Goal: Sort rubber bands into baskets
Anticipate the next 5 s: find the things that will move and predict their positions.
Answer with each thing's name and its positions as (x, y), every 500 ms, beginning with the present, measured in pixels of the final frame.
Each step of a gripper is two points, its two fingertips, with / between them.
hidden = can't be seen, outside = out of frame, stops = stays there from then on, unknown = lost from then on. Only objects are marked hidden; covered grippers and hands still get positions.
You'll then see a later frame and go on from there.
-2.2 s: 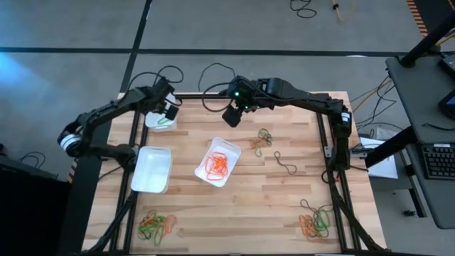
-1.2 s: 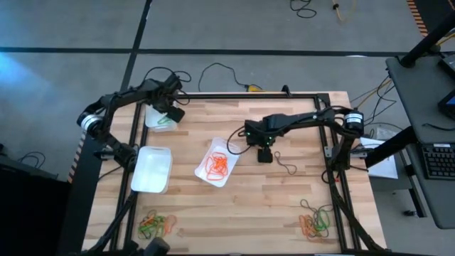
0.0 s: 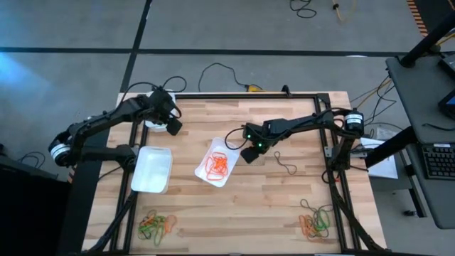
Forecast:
green rubber band: hidden hidden (254, 150) (254, 150) (254, 150) hidden hidden hidden hidden (214, 125) hidden
robot's left gripper: (170, 117)/(176, 123) (169, 118)/(176, 124) (169, 117)/(175, 123) (184, 114)/(189, 119) (186, 115)/(191, 121) (186, 115)/(191, 121) (188, 117)/(193, 123) (201, 117)/(204, 124) (206, 119)/(209, 125) (209, 123)/(214, 128) (212, 121)/(217, 125)
robot's right gripper: (250, 157)/(254, 154) (249, 156)/(253, 155) (254, 150)/(254, 150) (253, 140)/(254, 140) (251, 149)/(259, 149) (250, 149)/(256, 151) (252, 149)/(252, 149) (232, 122)/(232, 122) (213, 122)/(214, 122) (215, 112)/(223, 111) (233, 87)/(243, 85)

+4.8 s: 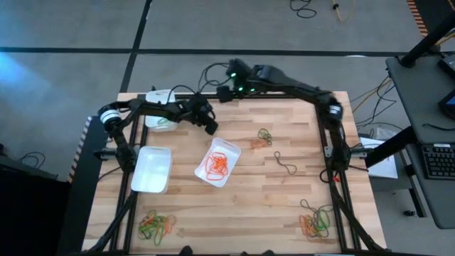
green rubber band: hidden hidden hidden (210, 127) (210, 127) (210, 127) (210, 127) hidden hidden hidden (166, 116)
robot's left gripper: (212, 121)/(217, 125) (211, 123)/(215, 126) (207, 126)/(207, 126) (205, 119)/(205, 119) (210, 125)/(211, 133) (210, 123)/(210, 132) (206, 124)/(207, 129) (201, 121)/(201, 121) (167, 109)/(167, 109) (164, 114)/(165, 115) (159, 109)/(167, 113)
robot's right gripper: (225, 97)/(234, 95) (240, 82)/(251, 80) (241, 82)/(251, 79) (243, 81)/(253, 78) (242, 88)/(249, 80) (248, 94)/(255, 85) (244, 108)/(251, 99) (247, 107)/(254, 98) (245, 106)/(252, 98) (249, 124)/(256, 116) (263, 140)/(269, 131)

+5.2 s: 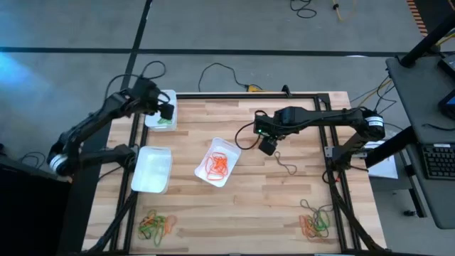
green rubber band: hidden hidden (265, 135) (266, 135) (266, 133) hidden hidden (214, 127) (214, 127) (214, 127) hidden
robot's left gripper: (160, 107)/(170, 110) (178, 120)/(184, 123) (197, 136)/(201, 142) (197, 136)/(202, 143) (204, 135)/(209, 141) (203, 139)/(209, 145) (193, 140)/(199, 148) (186, 131)/(192, 138) (201, 118)/(204, 126) (206, 119)/(213, 123) (209, 122)/(213, 125)
robot's right gripper: (269, 140)/(275, 131) (260, 135)/(265, 128) (261, 134)/(265, 131) (262, 134)/(264, 133) (258, 128)/(258, 128) (234, 124)/(234, 124) (220, 126)/(220, 126) (211, 123)/(213, 121) (216, 113)/(221, 107) (223, 104)/(228, 98) (231, 106)/(237, 99)

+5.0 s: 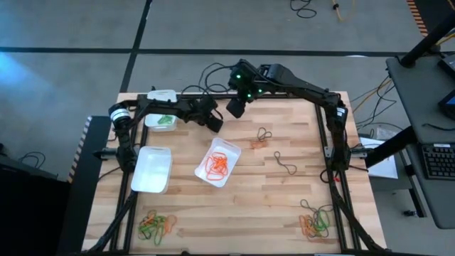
robot's left gripper: (209, 122)/(213, 125) (215, 127)/(215, 127) (195, 111)/(195, 111) (168, 99)/(168, 99) (165, 105)/(166, 105) (164, 100)/(171, 103) (175, 142)/(179, 149) (163, 205)/(164, 213) (153, 223)/(155, 230) (150, 227)/(152, 233) (167, 219)/(167, 219)
robot's right gripper: (231, 106)/(237, 99) (236, 99)/(241, 92) (240, 98)/(245, 91) (235, 101)/(237, 92) (242, 115)/(244, 105) (246, 110)/(245, 100) (237, 117)/(239, 109) (224, 147)/(228, 138) (222, 168)/(226, 158) (221, 166)/(226, 157) (226, 171)/(230, 161)

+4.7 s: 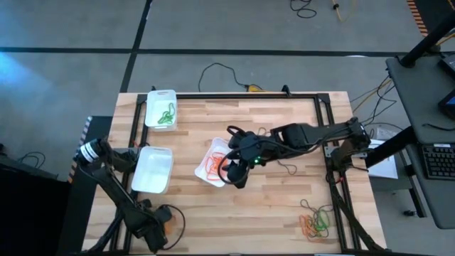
green rubber band: hidden hidden (157, 215) hidden (164, 114) stops
empty white basket: (152, 170) (152, 170) (152, 170) (152, 170) (152, 170) (152, 170) (152, 170) (152, 170) (152, 170) (153, 170) (163, 165)
robot's left gripper: (153, 226)/(154, 227) (183, 209)/(183, 209) (184, 181)/(184, 181) (160, 111)/(160, 111) (165, 106)/(165, 106) (163, 111)/(166, 112) (177, 125)/(183, 129) (176, 198)/(178, 205) (164, 214)/(165, 220) (157, 215)/(158, 218) (159, 217)/(159, 217)
robot's right gripper: (223, 169)/(228, 159) (226, 171)/(230, 161) (227, 174)/(231, 164) (222, 176)/(225, 165) (227, 182)/(229, 171) (239, 196)/(241, 184) (240, 190)/(242, 178) (236, 179)/(239, 167) (237, 175)/(240, 164) (238, 178)/(242, 167) (239, 180)/(242, 168)

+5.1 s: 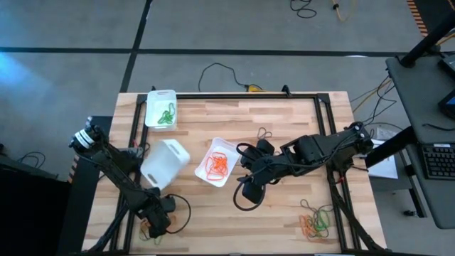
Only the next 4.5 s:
orange rubber band: (167, 225) (167, 224) (174, 206) (187, 183) (195, 186) stops
empty white basket: (165, 164) (173, 166) (173, 165) (173, 165) (173, 165) (173, 165) (173, 165) (174, 160) (176, 155) (176, 154)
robot's left gripper: (159, 217)/(159, 217) (161, 215)/(161, 215) (177, 176)/(177, 176) (177, 125)/(177, 125) (159, 107)/(161, 108) (179, 120)/(183, 125) (182, 138)/(185, 144) (163, 141)/(166, 147) (165, 138)/(170, 144) (168, 159)/(172, 166)

